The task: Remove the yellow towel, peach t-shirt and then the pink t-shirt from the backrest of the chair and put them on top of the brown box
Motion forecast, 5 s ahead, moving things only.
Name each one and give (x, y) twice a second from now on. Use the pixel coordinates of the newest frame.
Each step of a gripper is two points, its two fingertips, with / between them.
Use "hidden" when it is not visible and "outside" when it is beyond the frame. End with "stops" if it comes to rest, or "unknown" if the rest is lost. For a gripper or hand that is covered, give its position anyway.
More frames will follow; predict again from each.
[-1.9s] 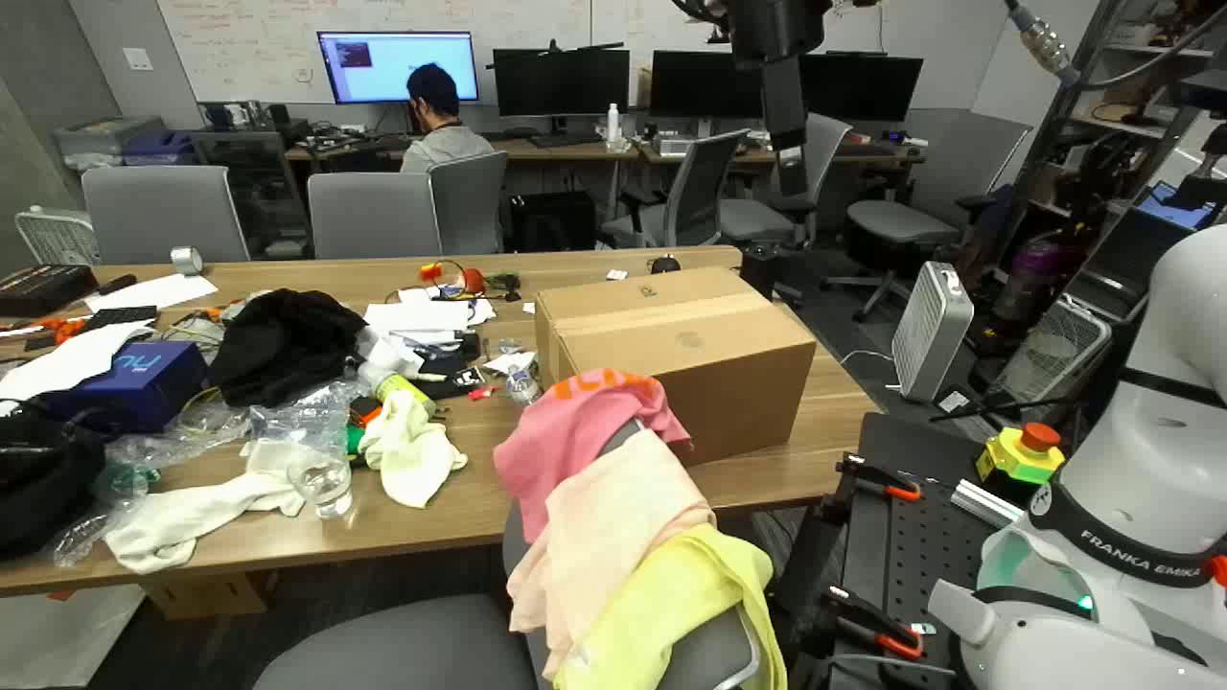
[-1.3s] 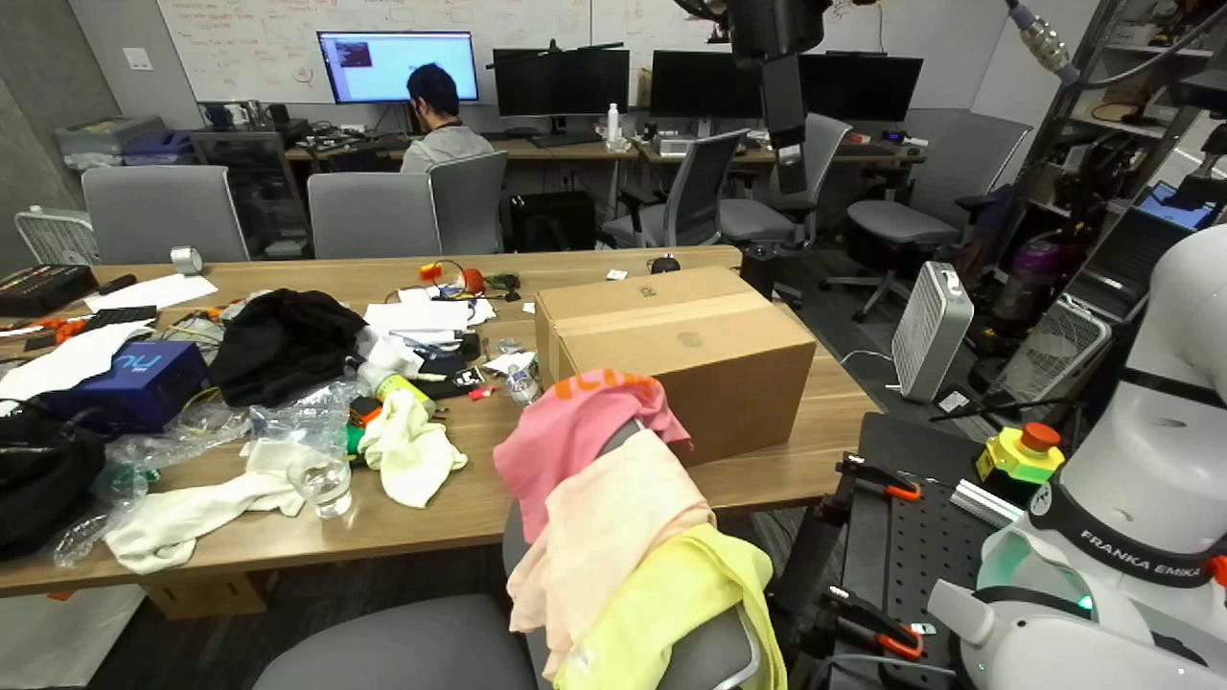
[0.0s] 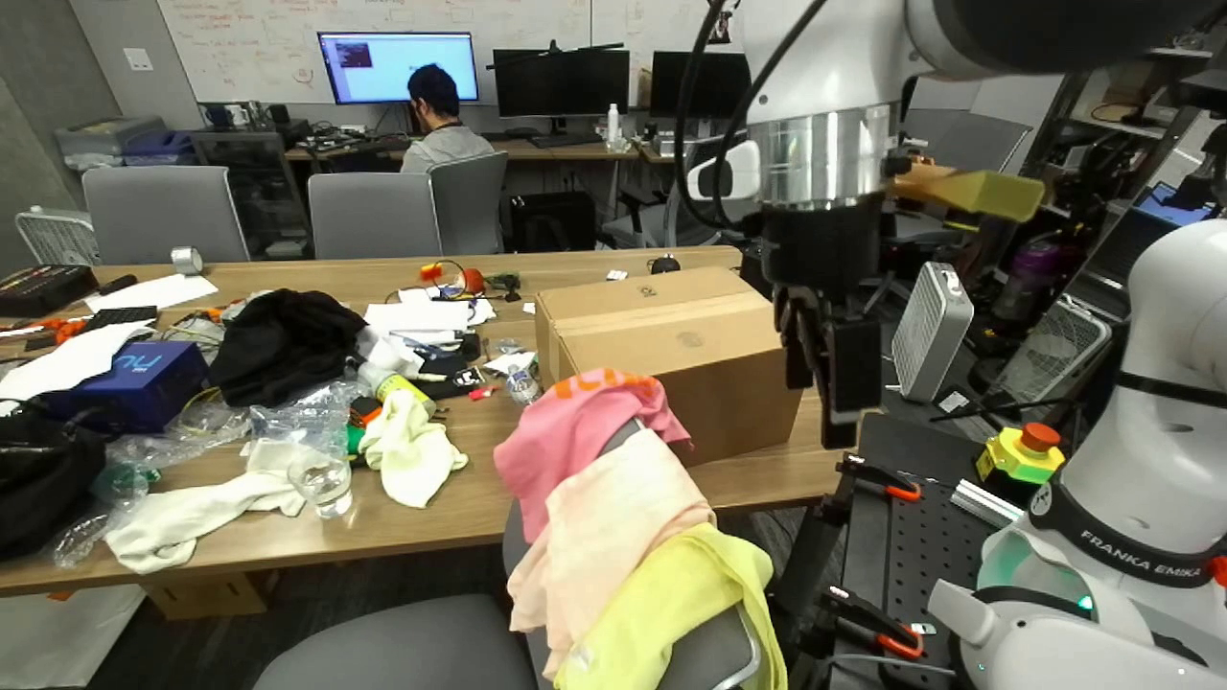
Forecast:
yellow towel: (675, 617) (675, 617) (675, 617) (675, 617) (675, 617) (675, 617) (675, 617) (672, 615) (657, 595) (632, 523) (617, 397)
gripper: (798, 384)/(834, 439) (801, 469)/(843, 554) (784, 508)/(824, 614) (788, 553)/(826, 669) (767, 587)/outside (724, 561)/(744, 672) (706, 522)/(718, 619) (700, 540)/(703, 584) (687, 548)/(687, 558) (659, 444)/(658, 454) (644, 313)/(641, 321)

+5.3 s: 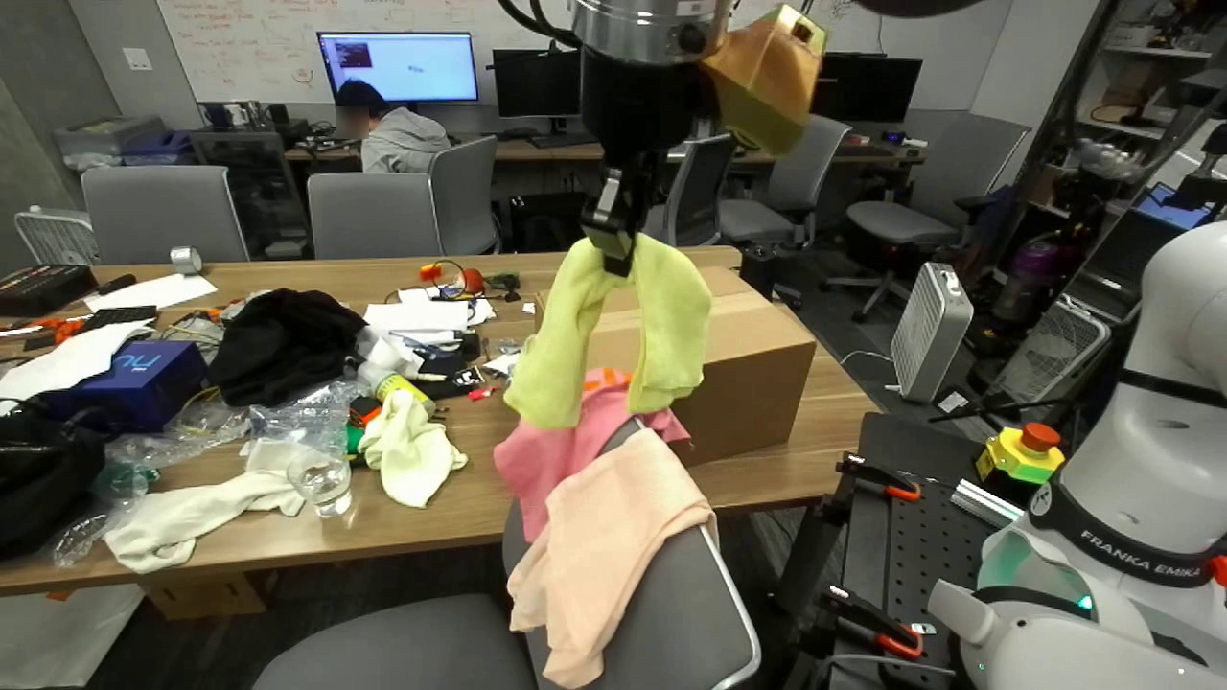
yellow towel: (610, 330) (620, 251) (643, 213) (672, 230) (657, 214) (640, 198) (645, 251) (651, 304) (652, 314) stops
gripper: (621, 259)/(617, 266) (612, 178)/(607, 183) (655, 160)/(649, 164) (686, 187)/(680, 189) (670, 169)/(664, 170) (658, 139)/(651, 140) (682, 138)/(645, 149) (671, 197)/(622, 226) (697, 301)/(656, 351) (749, 404)/(740, 481) (734, 452)/(727, 533)

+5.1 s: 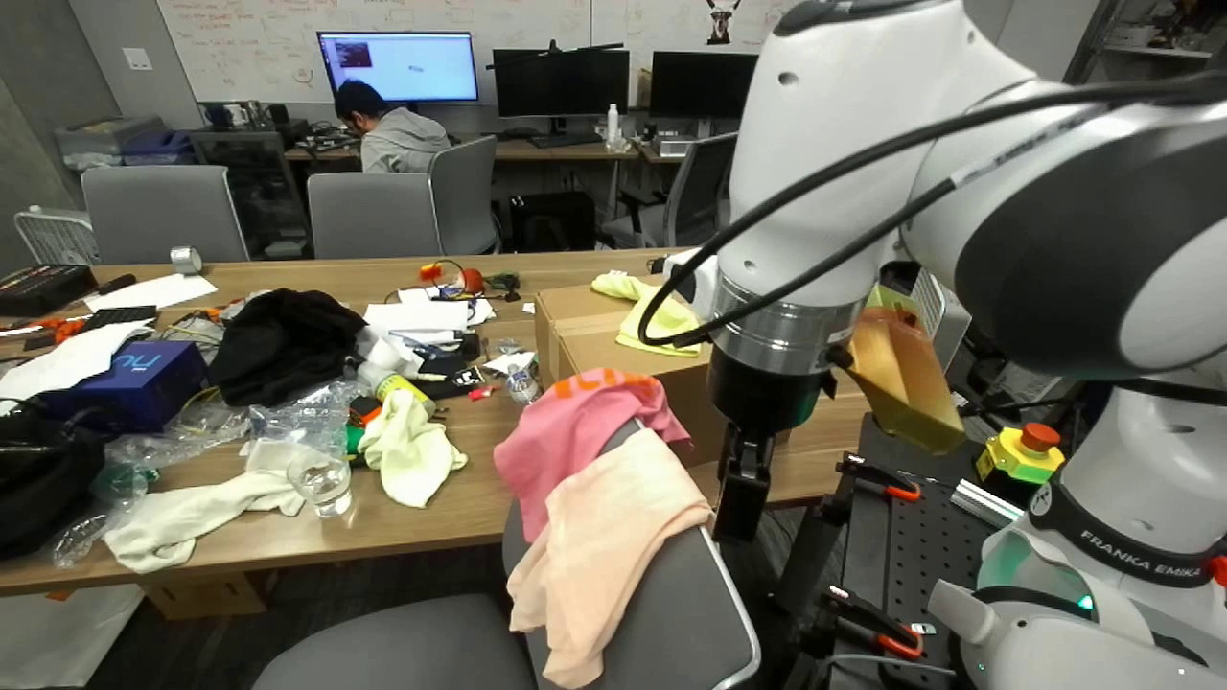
peach t-shirt: (602, 542) (602, 542) (602, 542) (602, 542) (602, 542) (602, 543) (602, 544) (601, 542) (599, 532) (596, 496) (609, 438)
gripper: (732, 454)/(724, 534) (722, 466)/(708, 544) (715, 483)/(697, 564) (718, 488)/(700, 568) (696, 501)/(673, 580) (652, 477)/(625, 554) (642, 447)/(615, 513) (639, 455)/(620, 500) (618, 466)/(614, 475) (588, 452)/(584, 460) (581, 340)/(575, 347)

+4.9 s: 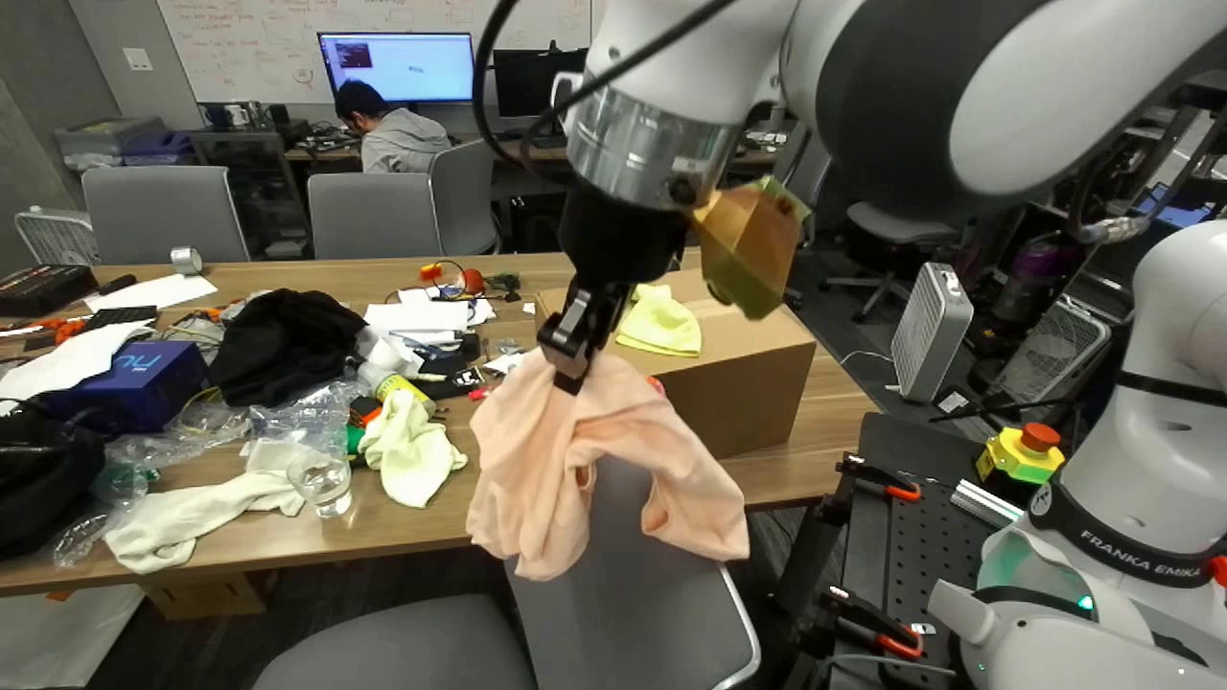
peach t-shirt: (594, 464) (649, 369) (684, 297) (676, 249) (668, 201) (670, 162) (701, 193) (706, 288) stops
gripper: (572, 377)/(566, 384) (635, 266)/(631, 273) (667, 199)/(662, 205) (668, 150)/(661, 154) (666, 99)/(660, 103) (679, 85)/(674, 88) (716, 83)/(703, 90) (699, 101)/(659, 125) (684, 177)/(638, 217) (690, 290)/(657, 346) (663, 349)/(630, 409)

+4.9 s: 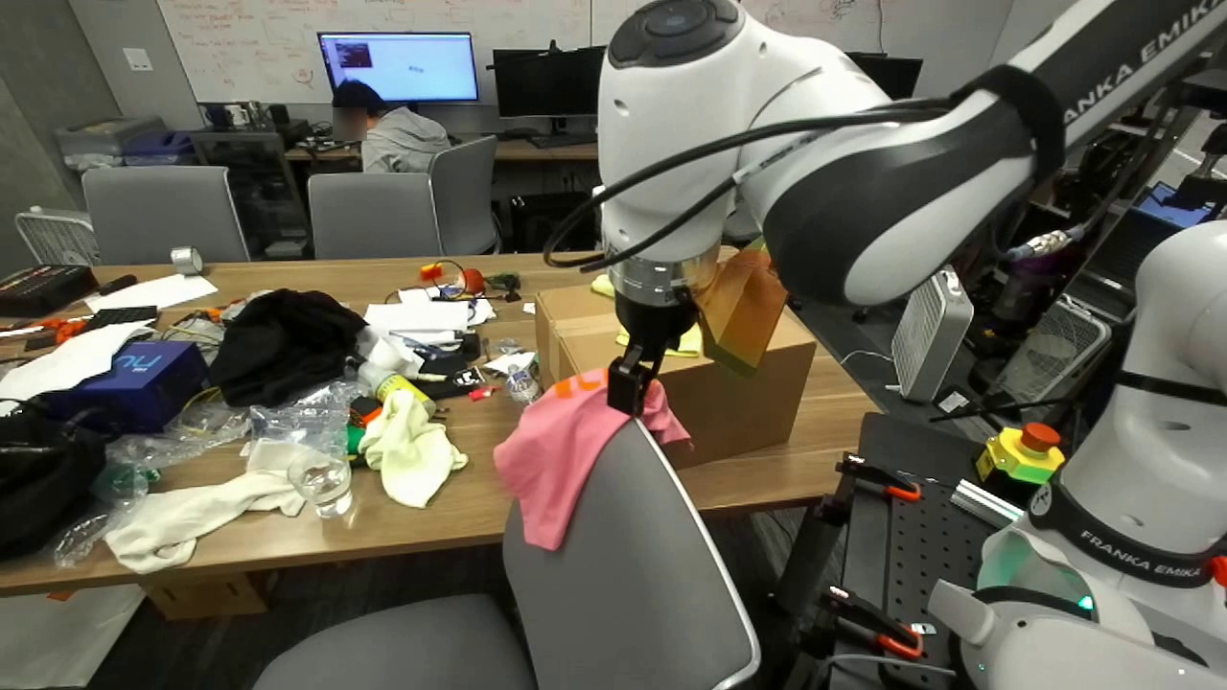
pink t-shirt: (579, 443) (579, 443) (579, 443) (579, 443) (580, 445) (583, 446) (579, 440) (570, 428) (546, 387) (553, 323) (585, 261)
gripper: (667, 343)/(635, 404) (668, 357)/(631, 413) (673, 384)/(638, 440) (643, 392)/(606, 449) (610, 370)/(570, 420) (616, 373)/(576, 418) (605, 381)/(578, 412) (586, 387)/(578, 395) (555, 348)/(547, 354) (550, 265)/(541, 271) (594, 214)/(585, 219)

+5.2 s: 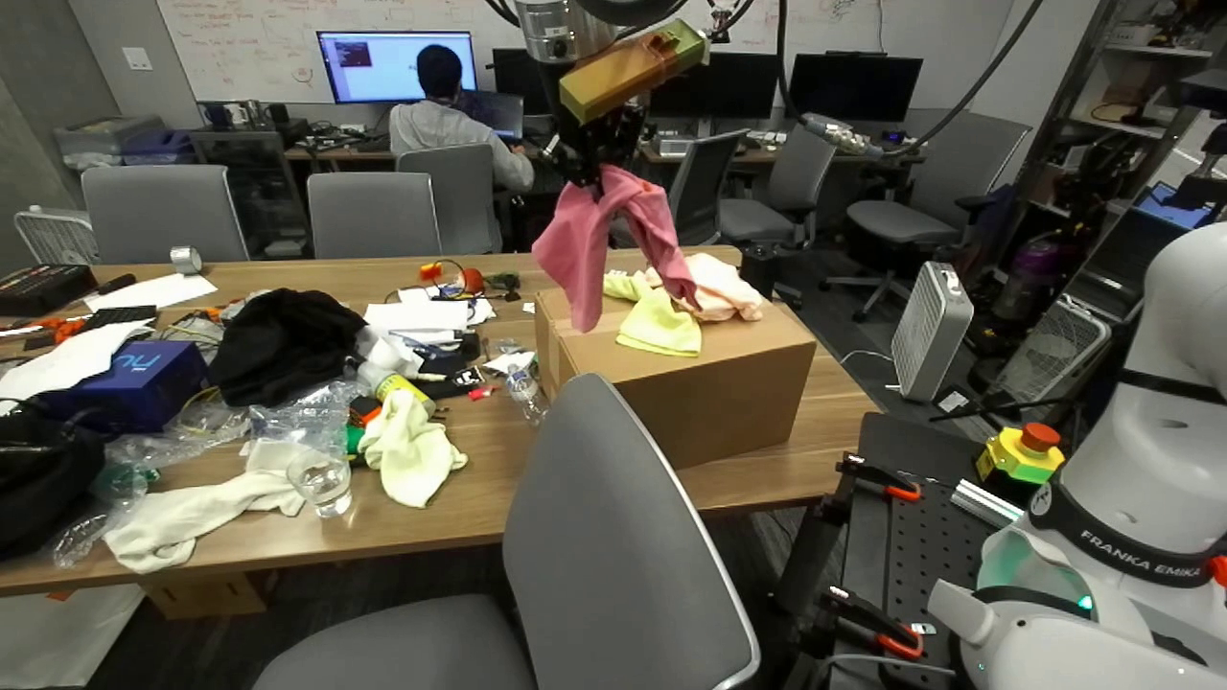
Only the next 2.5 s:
pink t-shirt: (606, 238) (644, 202) (673, 193) (691, 234) (694, 303) (696, 312)
gripper: (613, 195)/(604, 200) (651, 166)/(642, 170) (682, 157)/(673, 161) (711, 145)/(692, 150) (702, 145)/(652, 160) (703, 175)/(644, 199)

